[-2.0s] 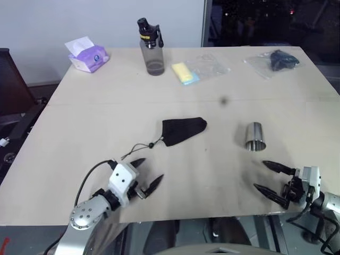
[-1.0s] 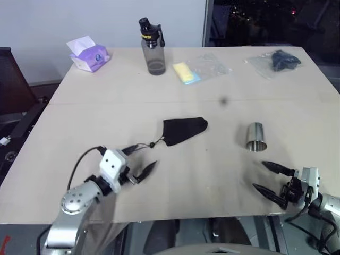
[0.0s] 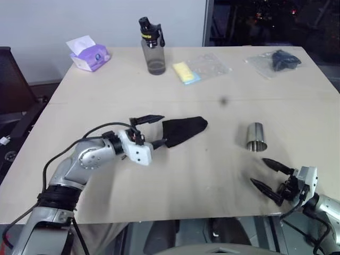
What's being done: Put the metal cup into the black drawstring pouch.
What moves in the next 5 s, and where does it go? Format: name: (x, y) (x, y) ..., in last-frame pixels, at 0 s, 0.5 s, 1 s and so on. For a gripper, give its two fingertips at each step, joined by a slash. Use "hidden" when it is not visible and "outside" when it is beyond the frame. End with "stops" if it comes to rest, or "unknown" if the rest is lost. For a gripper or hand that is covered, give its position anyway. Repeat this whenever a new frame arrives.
black drawstring pouch: (182, 130) (184, 130) (185, 129) (186, 127) (184, 118) (181, 106) (184, 104) (185, 103) (179, 102) (176, 101) (176, 103)
metal cup: (256, 137) (257, 137) (258, 138) (258, 138) (257, 137) (255, 136) (242, 132) (219, 124) (204, 119) (199, 125) (196, 129)
left gripper: (165, 117)/(167, 140) (166, 123)/(165, 143) (170, 127)/(167, 141) (173, 136)/(172, 140) (171, 121)/(172, 124) (171, 99)/(172, 102) (178, 100)/(180, 102) (185, 102)/(187, 104) (191, 105)/(192, 107) (192, 108)/(193, 110) (188, 111)/(190, 113)
right gripper: (262, 158)/(250, 178) (259, 154)/(247, 175) (259, 152)/(246, 173) (262, 150)/(249, 170) (267, 142)/(250, 160) (273, 134)/(253, 150) (258, 127)/(245, 138) (231, 120)/(224, 127) (211, 114)/(209, 120) (204, 117)/(203, 123) (201, 120)/(200, 126)

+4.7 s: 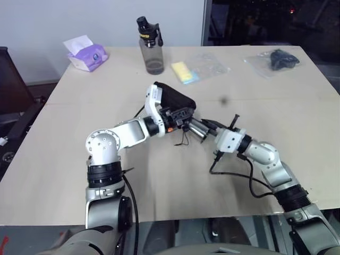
black drawstring pouch: (175, 101) (177, 105) (179, 109) (176, 111) (170, 109) (174, 104) (187, 96) (190, 111) stops
metal cup: (197, 128) (195, 130) (196, 128) (201, 120) hidden hidden hidden hidden hidden hidden hidden
left gripper: (191, 109)/(193, 111) (187, 112)/(188, 114) (183, 116)/(184, 118) (186, 120)/(187, 122) (193, 120)/(194, 122) (196, 120)/(197, 123) (198, 120)/(199, 122) (195, 113)/(196, 115) (188, 102)/(190, 104) stops
right gripper: (201, 119)/(200, 125) (201, 121)/(200, 127) (202, 119)/(201, 125) (201, 111)/(199, 116) (191, 110)/(189, 114) (194, 108)/(192, 111) (202, 101)/(200, 103) (205, 108)/(201, 113) (210, 118)/(201, 127) (190, 126)/(180, 136) (185, 125)/(182, 128)

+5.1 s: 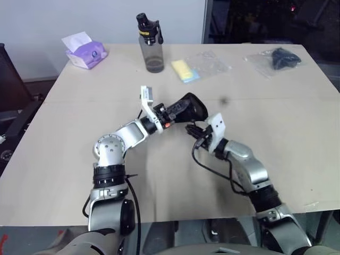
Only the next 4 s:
black drawstring pouch: (190, 109) (202, 106) (207, 103) (206, 100) (205, 100) (211, 97) (222, 102) (230, 129) (236, 145)
left gripper: (188, 100)/(190, 103) (184, 88)/(194, 97) (203, 62)/(215, 77) (216, 47)/(227, 65) (217, 52)/(224, 63) (217, 61)/(222, 67) (206, 64)/(215, 74) (180, 88)/(190, 98) (162, 123)/(172, 132)
right gripper: (187, 125)/(185, 127) (219, 74)/(217, 77) (222, 39)/(220, 43) (211, 29)/(209, 33) (207, 24)/(205, 28) (206, 20)/(204, 24) (228, 0)/(219, 0) (237, 50)/(228, 57) (261, 108)/(252, 120)

